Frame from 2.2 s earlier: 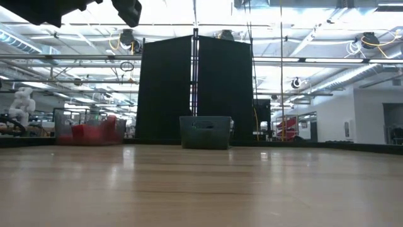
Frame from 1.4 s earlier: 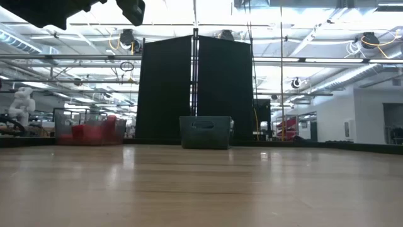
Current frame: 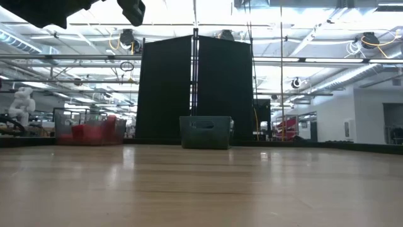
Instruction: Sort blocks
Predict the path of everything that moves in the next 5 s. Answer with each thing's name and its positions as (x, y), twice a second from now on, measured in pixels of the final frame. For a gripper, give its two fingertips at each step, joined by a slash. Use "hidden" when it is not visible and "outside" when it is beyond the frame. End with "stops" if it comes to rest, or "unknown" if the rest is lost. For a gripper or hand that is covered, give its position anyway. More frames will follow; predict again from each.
robot's left gripper: outside outside outside outside (141, 28)/(134, 11) outside outside outside outside outside outside
robot's right gripper: outside outside outside outside (191, 39)/(192, 27) (225, 65)/(224, 58) (226, 70)/(225, 65) (225, 71)/(225, 66) (225, 72)/(225, 66) (219, 56)/(216, 51) outside

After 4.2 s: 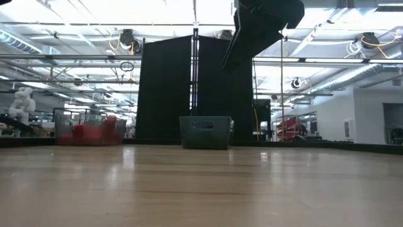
robot's left gripper: outside outside outside outside outside outside outside outside outside (59, 44)/(12, 34) (77, 55)/(40, 49)
robot's right gripper: (225, 72)/(225, 66) (224, 1)/(221, 7) outside outside outside outside outside outside outside/(357, 21) (401, 14)/(350, 33) (349, 40)/(322, 49)

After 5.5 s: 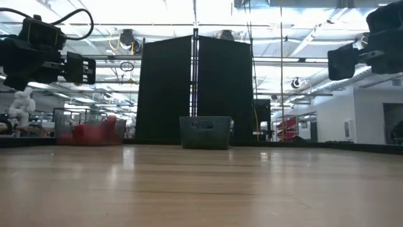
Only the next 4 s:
robot's left gripper: (79, 63)/(45, 56) (78, 47)/(44, 38) (70, 60)/(32, 52) (102, 85)/(80, 81) (106, 89)/(88, 87) stops
robot's right gripper: (368, 40)/(328, 56) outside/(338, 16) (383, 35)/(338, 49) (362, 47)/(327, 59) stops

